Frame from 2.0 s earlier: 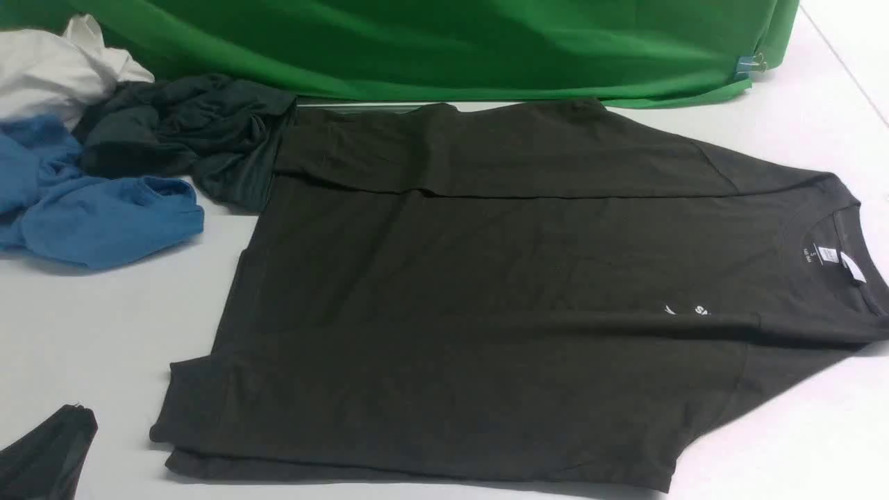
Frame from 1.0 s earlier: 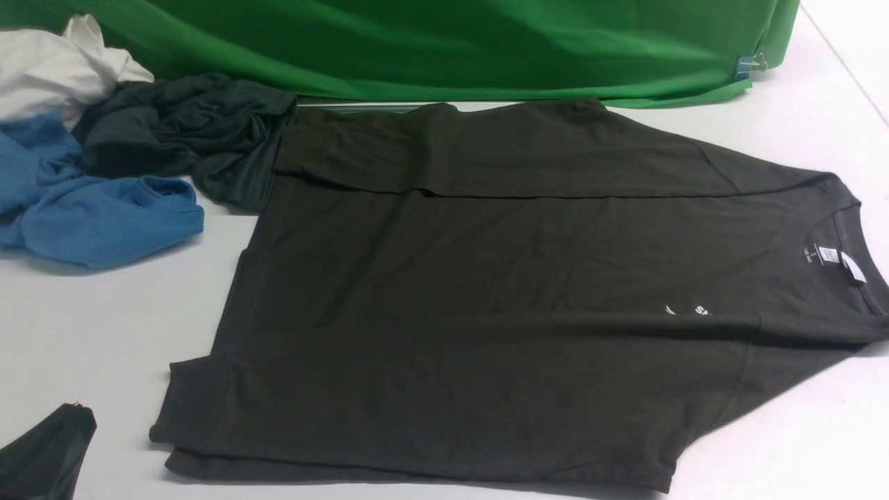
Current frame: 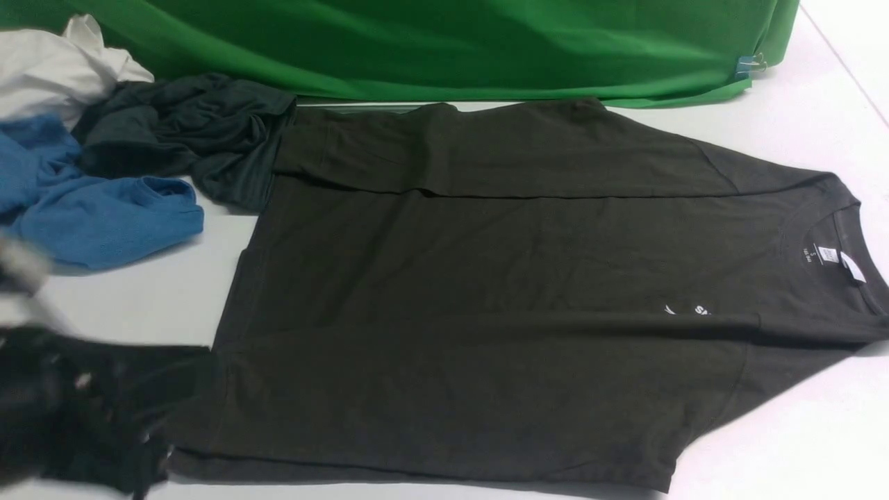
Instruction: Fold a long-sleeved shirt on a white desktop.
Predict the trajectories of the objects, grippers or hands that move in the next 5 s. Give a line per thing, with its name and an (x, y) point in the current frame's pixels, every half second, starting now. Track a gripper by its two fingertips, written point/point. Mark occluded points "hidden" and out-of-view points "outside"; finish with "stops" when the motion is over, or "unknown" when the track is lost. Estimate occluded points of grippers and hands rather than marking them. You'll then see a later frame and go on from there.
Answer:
robot's left gripper: (195, 368)/(198, 369) (239, 376)/(241, 378) (266, 378)/(267, 380) (236, 345)/(241, 354) (235, 320)/(241, 354) (242, 344)/(245, 365) (238, 341)/(239, 345) (259, 267)/(260, 271) (267, 200)/(268, 203) (291, 186)/(292, 190) (296, 134)/(317, 174)
robot's right gripper: outside outside (863, 428)/(879, 405) (808, 463)/(820, 420) (810, 469)/(824, 423) (804, 456)/(819, 410) (804, 454)/(818, 408) (799, 441)/(815, 397) (805, 382)/(829, 348) (754, 377)/(780, 349) (697, 389)/(744, 345)

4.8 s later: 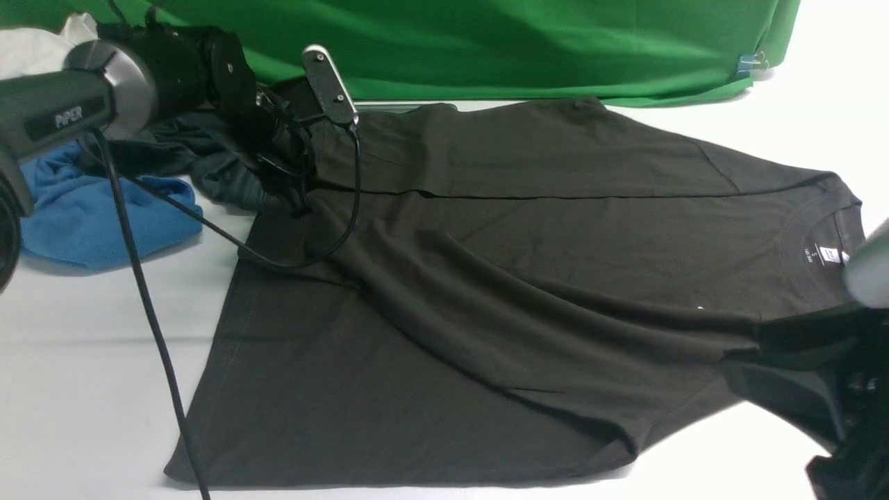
robot's left gripper: (302, 169)/(309, 186) (265, 129)/(292, 154) (268, 180)/(269, 182) (247, 158)/(248, 159) (230, 190)/(232, 191) (229, 211)/(244, 220) (277, 205)/(279, 206) (276, 201)/(278, 202) stops
robot's right gripper: (731, 372)/(763, 343) (625, 418)/(664, 366) (600, 450)/(631, 409) (631, 441)/(634, 438) (649, 462)/(669, 442) (613, 323)/(649, 281) (623, 345)/(639, 314) (644, 313)/(646, 310) (660, 287)/(674, 272) (732, 316)/(751, 307) (772, 335)/(777, 333)

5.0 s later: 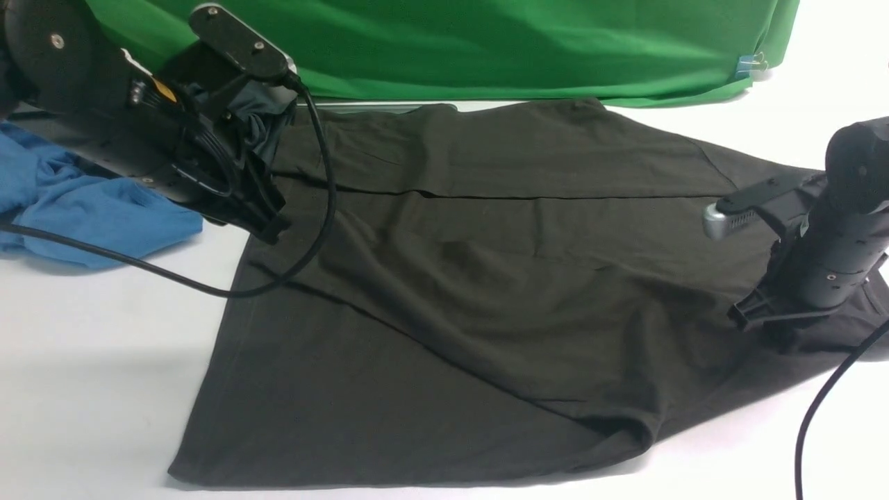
robot's left gripper: (270, 204)/(271, 205) (303, 153)/(304, 155) (279, 155)/(286, 185) (301, 143)/(305, 170) (299, 156)/(300, 160) (311, 154)/(310, 189) (311, 158)/(311, 163) (293, 157)/(293, 160) (274, 220)/(274, 224) (256, 238)/(258, 288) (270, 169)/(271, 171)
robot's right gripper: (772, 335)/(777, 333) (753, 271)/(795, 253) (747, 275)/(778, 252) (742, 271)/(772, 248) (741, 270)/(772, 249) (741, 270)/(772, 249) (737, 272)/(768, 251) (729, 265)/(760, 244) (728, 263)/(758, 242) (722, 274)/(753, 255) (672, 227)/(720, 209)

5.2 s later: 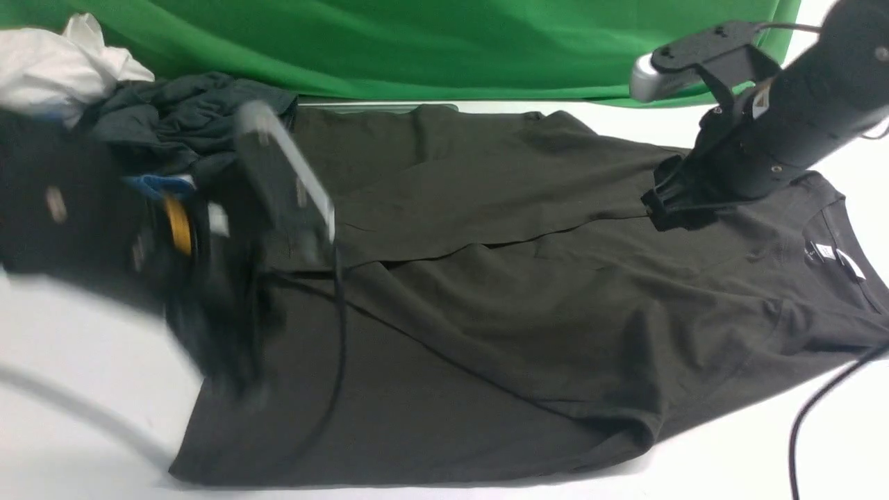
dark grey long-sleeved shirt: (515, 292) (515, 292) (515, 292) (512, 308) (513, 323) (519, 334) (531, 338) (548, 306) (540, 266) (548, 249) (547, 238)
robot's left gripper: (268, 323)/(269, 326) (258, 443)/(255, 498) (240, 450)/(240, 463) (229, 485)/(230, 488) (226, 492)/(227, 496) (227, 492)/(228, 495) (215, 471)/(216, 475) (243, 325)/(245, 328) (260, 191)/(262, 193) (269, 180)/(271, 182) (269, 124)/(270, 126)
robot's right gripper: (658, 217)/(703, 198) (688, 230)/(720, 216) (700, 205)/(734, 186) (790, 363)/(854, 357) (772, 380)/(841, 404) (742, 368)/(781, 380) (833, 435)/(843, 436) (839, 360)/(848, 362) (792, 264)/(800, 266) (769, 229)/(776, 231) (776, 214)/(783, 216)

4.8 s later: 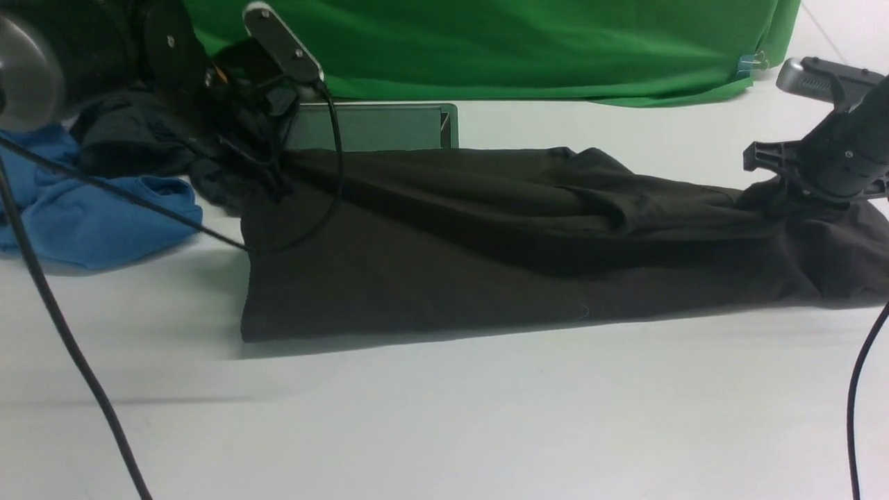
dark grey long-sleeved shirt: (546, 243) (548, 231) (551, 221) (556, 224) (556, 223) (556, 221) (556, 221) (556, 221) (556, 221) (558, 221) (603, 226)
robot's left gripper: (268, 160)/(270, 162) (282, 121)/(284, 123) (295, 110)/(300, 117) (278, 101)/(295, 114) (349, 171)/(351, 172) (351, 206)/(352, 208) (333, 225)/(334, 226) (333, 232)/(334, 233) (341, 178)/(342, 179) (345, 180)/(347, 181) (341, 188)/(342, 189)
robot's right gripper: (771, 217)/(778, 219) (770, 198)/(777, 200) (750, 171)/(796, 179) (627, 201)/(629, 200) (579, 203)/(581, 202) (646, 88)/(649, 87) (670, 153)/(673, 153) (747, 147)/(752, 147) (864, 205)/outside (829, 242)/outside (863, 250)/(872, 251)

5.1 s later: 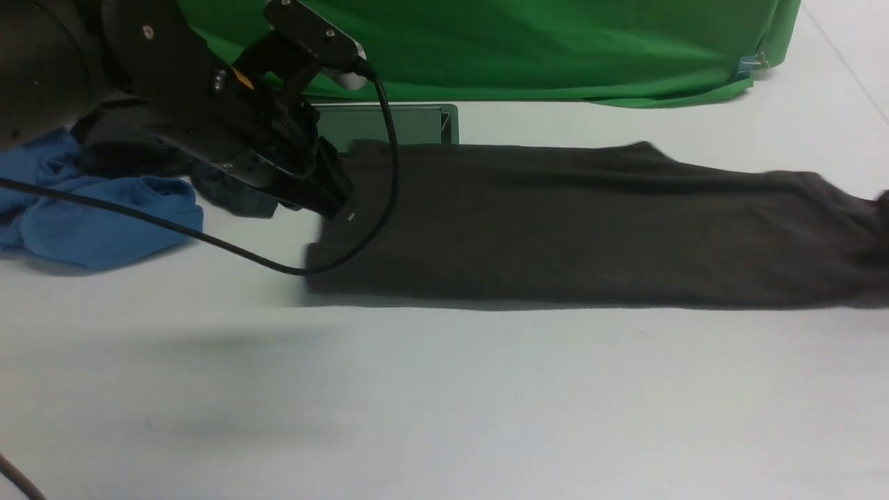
dark grey long-sleeved shirt: (614, 228) (636, 228) (608, 217) (570, 211) (538, 218) (524, 225) stops
robot's left gripper: (339, 191)/(340, 192) (269, 169)/(271, 170) (281, 94)/(283, 96) (278, 68)/(280, 69) (280, 67)/(282, 68) (281, 66)/(283, 67) (379, 102)/(380, 103) (398, 263)/(400, 264) (378, 209)/(379, 211) (340, 208)/(369, 216) (350, 245)/(392, 246)
robot's right gripper: outside outside (885, 72)/outside (566, 48)/(574, 49) (436, 121)/(444, 121) (380, 123)/(424, 130) (615, 105)/(619, 103) (651, 279)/(653, 279) (665, 231)/(668, 230) (649, 206)/(652, 205) (643, 202)/(646, 202)

